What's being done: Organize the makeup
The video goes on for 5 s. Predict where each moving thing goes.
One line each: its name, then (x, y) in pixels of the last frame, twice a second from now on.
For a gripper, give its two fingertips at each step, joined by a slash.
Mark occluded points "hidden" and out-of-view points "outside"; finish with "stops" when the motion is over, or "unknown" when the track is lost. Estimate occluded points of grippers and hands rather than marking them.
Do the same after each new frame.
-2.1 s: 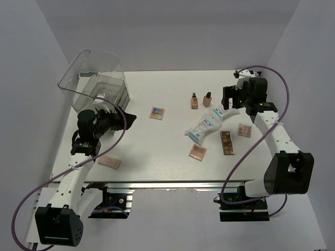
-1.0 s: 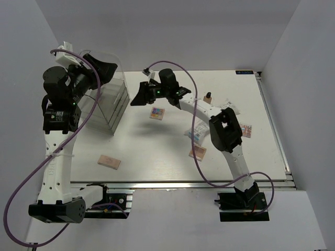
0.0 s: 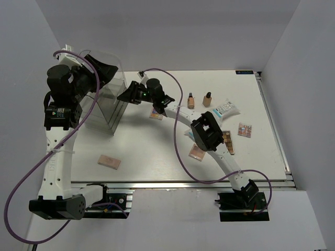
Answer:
robot's left gripper: (105, 75)/(116, 67) (106, 76)/(117, 68) (107, 81)/(118, 73) (106, 95)/(117, 88) (103, 111)/(116, 104) (102, 102)/(115, 95) (113, 92)/(114, 91) (117, 87)/(117, 87) stops
robot's right gripper: (117, 98)/(121, 100) (114, 98)/(117, 99) (114, 99)/(114, 99) (117, 97)/(117, 97) (123, 81)/(123, 81) (123, 77)/(123, 77) (124, 78)/(124, 78) (158, 83)/(169, 79) (220, 111)/(232, 105) (219, 114)/(231, 105) (227, 108)/(227, 108)

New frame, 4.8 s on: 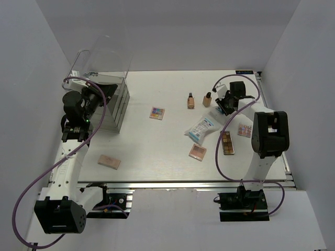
white and blue cotton pad packet: (223, 111) (236, 110) (209, 95) (159, 86) (120, 84) (109, 97) (104, 104) stops
white and blue cotton pad packet: (202, 129) (202, 129) (202, 129) (202, 129) (202, 129) (202, 129) (202, 129) (202, 129) (202, 129) (197, 129) (162, 112)
robot's left gripper: (116, 85)/(116, 85) (116, 84)/(117, 84) (117, 83)/(118, 82) (116, 79)/(117, 79) (116, 76)/(116, 76) stops
robot's right gripper: (224, 112)/(227, 109) (236, 109)/(236, 109) (232, 91)/(232, 91) (151, 85)/(151, 85) (120, 84)/(120, 84) (106, 90)/(113, 80) (153, 102)/(154, 87) (196, 135)/(192, 124) (205, 140)/(201, 130) (198, 130)/(198, 130) (161, 114)/(161, 114)

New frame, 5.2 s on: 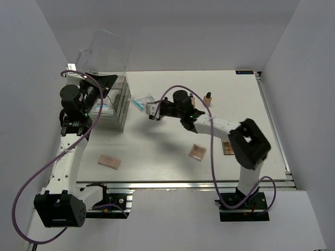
clear acrylic makeup organizer: (100, 84) (100, 84) (101, 84) (102, 85) (103, 88) (102, 92) stops
white and blue cotton pad packet: (147, 105) (118, 80) (108, 81) (107, 90) (108, 93) (108, 94) stops
robot's left gripper: (116, 76)/(117, 75) (116, 76)/(117, 75) (117, 76)/(117, 75) (118, 80)/(118, 80) (112, 102)/(123, 91) (97, 129)/(113, 118) (95, 128)/(109, 117) (100, 127)/(114, 116) (101, 126)/(114, 114) (104, 132)/(116, 120) (104, 141)/(115, 128)
robot's right gripper: (147, 104)/(147, 104) (118, 79)/(118, 79) (109, 91)/(110, 88) (128, 102)/(129, 97) (154, 105)/(155, 102) (141, 104)/(144, 95) (125, 116)/(129, 115) (122, 109)/(126, 110) (123, 106)/(125, 106) (124, 104)/(124, 104) (135, 106)/(135, 106)

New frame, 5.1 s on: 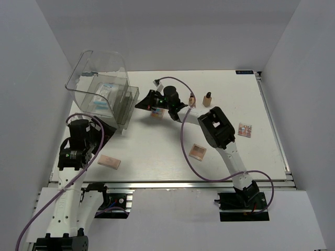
slim foundation bottle with black cap: (192, 101) (192, 101) (193, 101) (194, 101) (193, 101) (193, 101) (190, 101) (172, 97) (147, 92) (132, 92) (129, 97)
robot's left gripper: (104, 142)/(115, 129) (103, 162)/(113, 147) (104, 167)/(112, 154) (111, 153)/(118, 144) (111, 151)/(118, 142) (111, 152)/(119, 142) (110, 149)/(118, 139) (106, 143)/(115, 133) (101, 142)/(109, 132) (98, 143)/(107, 133) (97, 142)/(106, 132)
robot's right gripper: (136, 106)/(136, 106) (141, 108)/(144, 109) (148, 107)/(151, 104) (183, 86)/(197, 83) (188, 97)/(199, 94) (189, 100)/(198, 97) (188, 105)/(193, 103) (169, 99)/(174, 98) (130, 92)/(134, 94) (129, 91)/(134, 94) (128, 95)/(133, 98)

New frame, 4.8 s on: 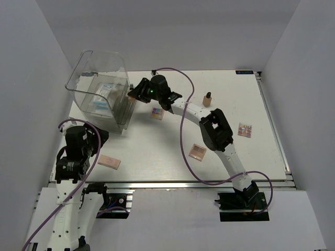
slim foundation bottle with black cap: (131, 94) (125, 103) (123, 102) stops
square beige foundation bottle with black cap: (207, 100) (207, 100) (207, 100) (207, 100) (207, 100) (207, 100) (206, 100) (195, 101) (153, 99) (134, 98) (130, 96)
robot's left gripper: (98, 142)/(107, 132) (96, 142)/(105, 132) (99, 132)/(101, 131) (103, 131)/(114, 125) (113, 128)/(123, 124) (114, 129)/(124, 124) (114, 129)/(124, 124) (113, 128)/(123, 123) (105, 126)/(116, 121) (101, 132)/(112, 126) (99, 134)/(110, 128)
robot's right gripper: (129, 94)/(133, 97) (127, 94)/(133, 98) (149, 107)/(156, 94) (193, 107)/(198, 98) (209, 106)/(219, 101) (202, 100)/(213, 96) (204, 100)/(211, 98) (195, 101)/(198, 97) (147, 99)/(147, 92) (130, 100)/(129, 95) (129, 102)/(125, 91)

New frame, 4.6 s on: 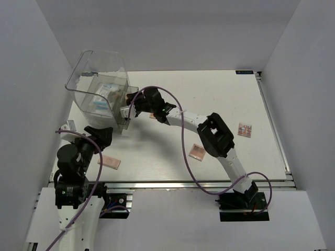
robot's left gripper: (100, 133)/(111, 127) (99, 134)/(110, 128) (101, 132)/(111, 127) (110, 123)/(115, 121) (108, 124)/(114, 122) (109, 124)/(114, 121) (109, 126)/(114, 123) (109, 126)/(114, 124) (108, 126)/(113, 123) (108, 126)/(113, 123) (112, 122)/(115, 121)
robot's right gripper: (129, 101)/(127, 95) (129, 102)/(124, 90) (132, 99)/(130, 87) (147, 65)/(147, 65) (138, 88)/(138, 88) (138, 85)/(138, 85) (132, 86)/(132, 86) (132, 85)/(132, 85) (132, 87)/(132, 87) (132, 93)/(132, 93) (133, 92)/(133, 92)

